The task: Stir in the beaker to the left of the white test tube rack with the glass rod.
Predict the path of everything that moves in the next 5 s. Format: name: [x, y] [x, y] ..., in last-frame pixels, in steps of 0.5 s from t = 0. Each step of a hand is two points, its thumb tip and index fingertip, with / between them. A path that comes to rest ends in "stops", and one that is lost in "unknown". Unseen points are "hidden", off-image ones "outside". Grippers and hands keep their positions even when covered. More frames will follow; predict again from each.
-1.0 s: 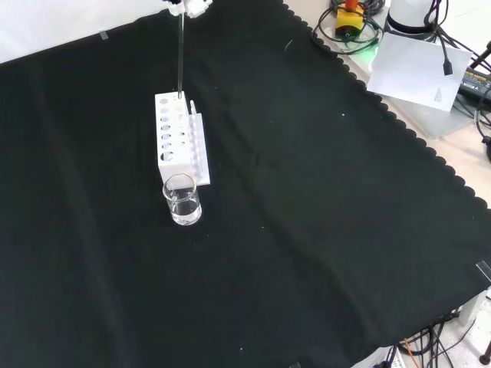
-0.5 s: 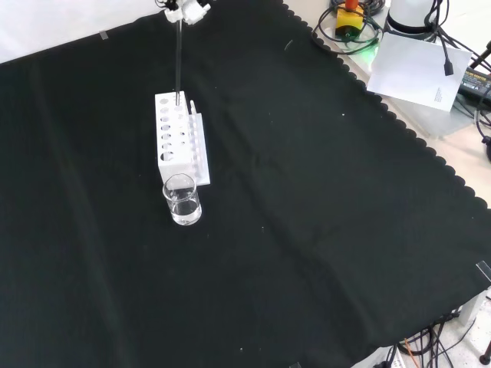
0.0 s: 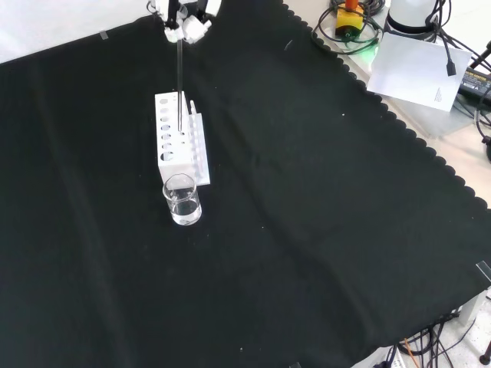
glass rod: [180, 70] [181, 96] [179, 118] [177, 130] [174, 138] [177, 153] [176, 157] [176, 154] [174, 152] [168, 153] [168, 154]
five-fingered robot hand: [186, 32]/[175, 35] [186, 58]/[176, 62] [184, 81]/[174, 85] [180, 94]/[170, 100] [177, 104]/[166, 110] [180, 121]/[170, 128] [178, 125]/[168, 132] [179, 121]/[168, 128] [175, 119]/[165, 125] [168, 120]/[158, 126] [168, 122]/[158, 128]

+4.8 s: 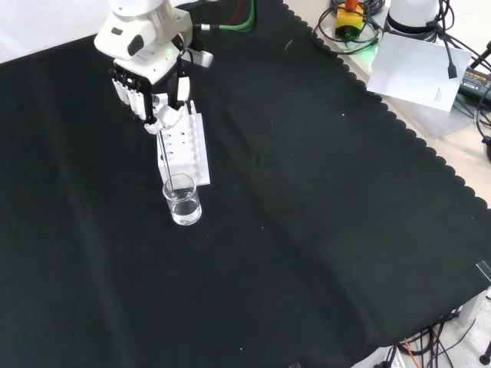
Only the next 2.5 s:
glass rod: [164, 153] [173, 156] [181, 159] [181, 157] [179, 155] [168, 158]
five-fingered robot hand: [164, 120]/[153, 127] [175, 123]/[165, 130] [186, 127]/[176, 133] [185, 124]/[175, 131] [181, 123]/[171, 130] [170, 126]/[160, 133]

